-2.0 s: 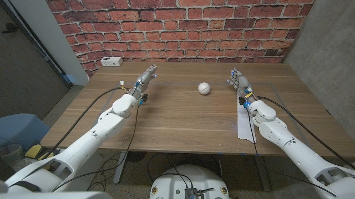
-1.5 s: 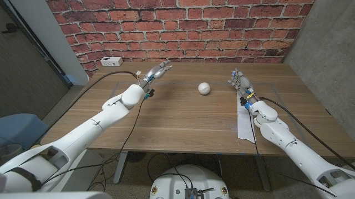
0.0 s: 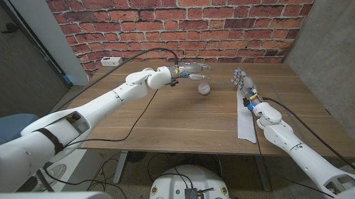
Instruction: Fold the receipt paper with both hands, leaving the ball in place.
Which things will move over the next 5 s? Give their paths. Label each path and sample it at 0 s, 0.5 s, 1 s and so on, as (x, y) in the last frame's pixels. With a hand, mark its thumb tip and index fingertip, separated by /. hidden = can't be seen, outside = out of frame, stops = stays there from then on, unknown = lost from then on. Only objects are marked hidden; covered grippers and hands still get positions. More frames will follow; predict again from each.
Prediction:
white receipt paper: (245, 114) (245, 114) (245, 114) (245, 114) (245, 114) (245, 114) (245, 114) (245, 114) (244, 114) (240, 113) (236, 114)
left robot hand: (209, 77)/(212, 69) (216, 83)/(223, 75) (224, 88)/(233, 83) (230, 94)/(239, 92) (235, 99)/(244, 99) (237, 103)/(243, 105) (237, 107)/(242, 110) (236, 111)/(243, 117) (234, 113)/(243, 120) (228, 113)/(236, 121) (227, 114)/(232, 121)
right robot hand: (231, 81)/(238, 69) (232, 79)/(238, 68) (235, 79)/(241, 67) (244, 77)/(248, 66) (252, 77)/(256, 66) (257, 74)/(263, 68) (261, 75)/(267, 69) (263, 77)/(268, 71) (267, 80)/(270, 73) (258, 79)/(262, 73) (243, 79)/(246, 72)

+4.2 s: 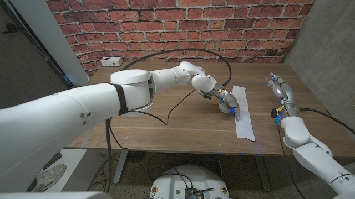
white receipt paper: (242, 113) (239, 113) (237, 113) (236, 112) (234, 112) stops
left robot hand: (229, 112)/(237, 121) (228, 113)/(234, 121) (227, 114)/(232, 121) (226, 114)/(231, 120) stops
right robot hand: (267, 80)/(271, 74) (252, 79)/(256, 72) (238, 81)/(240, 73) (230, 84)/(230, 74) (227, 84)/(225, 73) (227, 86)/(224, 76) (228, 88)/(224, 81) (228, 90)/(225, 85) stops

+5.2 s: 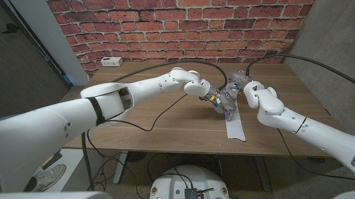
left robot hand: (224, 113)/(228, 121) (224, 113)/(228, 121) (224, 112)/(228, 120) (224, 112)/(228, 119) (223, 112)/(227, 118) (222, 112)/(227, 117) (220, 110)/(225, 114) (222, 101)/(229, 103) (224, 86)/(229, 88) (222, 79)/(228, 78) (221, 71)/(228, 69)
right robot hand: (229, 88)/(228, 85) (232, 89)/(233, 85) (237, 90)/(238, 86) (243, 91)/(244, 87) (246, 94)/(247, 89) (247, 97)/(249, 92) (248, 98)/(250, 93) (248, 98)/(249, 94) (243, 101)/(245, 97) (239, 105)/(244, 99) (236, 109)/(242, 101)

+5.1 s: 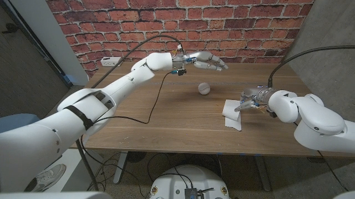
white receipt paper: (232, 114) (232, 114) (232, 114) (232, 115) (231, 114) (226, 108) (234, 109) (236, 112) (237, 113) (239, 113) (240, 114)
left robot hand: (221, 70)/(227, 68) (218, 78)/(225, 78) (220, 91)/(225, 92) (223, 100)/(231, 104) (225, 106)/(233, 110) (213, 109)/(222, 112) (218, 112)/(230, 114) (222, 114)/(233, 117) (224, 115)/(234, 117) stops
right robot hand: (235, 110)/(242, 101) (241, 104)/(245, 98) (245, 95)/(250, 87) (245, 90)/(249, 82) (243, 89)/(246, 82) (240, 89)/(241, 82) (239, 91)/(231, 85) (232, 95)/(225, 90) (232, 101)/(225, 93) (234, 102)/(227, 92) (237, 103)/(229, 91)

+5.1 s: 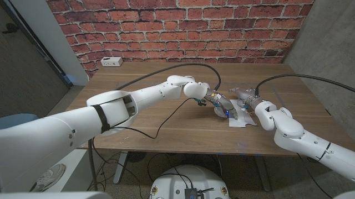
white receipt paper: (240, 114) (240, 114) (240, 114) (240, 114) (240, 115) (240, 115) (240, 115) (240, 114) (238, 111) (234, 106) (234, 106)
left robot hand: (226, 117)/(236, 119) (226, 117)/(236, 119) (226, 117)/(236, 119) (226, 117)/(236, 119) (226, 118)/(237, 119) (226, 118)/(237, 119) (226, 118)/(237, 119) (225, 117)/(236, 117) (224, 111)/(237, 110) (225, 101)/(237, 94) (224, 87)/(231, 76)
right robot hand: (237, 103)/(229, 91) (238, 101)/(231, 93) (236, 101)/(234, 97) (236, 103)/(233, 98) (236, 104)/(233, 100) (236, 105)/(233, 101) (236, 105)/(233, 100) (235, 103)/(230, 93) (234, 97)/(229, 82) (235, 89)/(232, 73) (237, 80)/(238, 66)

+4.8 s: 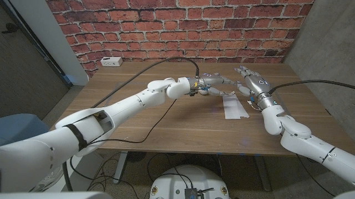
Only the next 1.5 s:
left robot hand: (227, 94)/(235, 83) (217, 78)/(221, 66) (199, 66)/(200, 54) (185, 62)/(188, 50)
right robot hand: (237, 83)/(235, 69) (239, 74)/(242, 61) (245, 68)/(249, 56) (248, 70)/(253, 55)

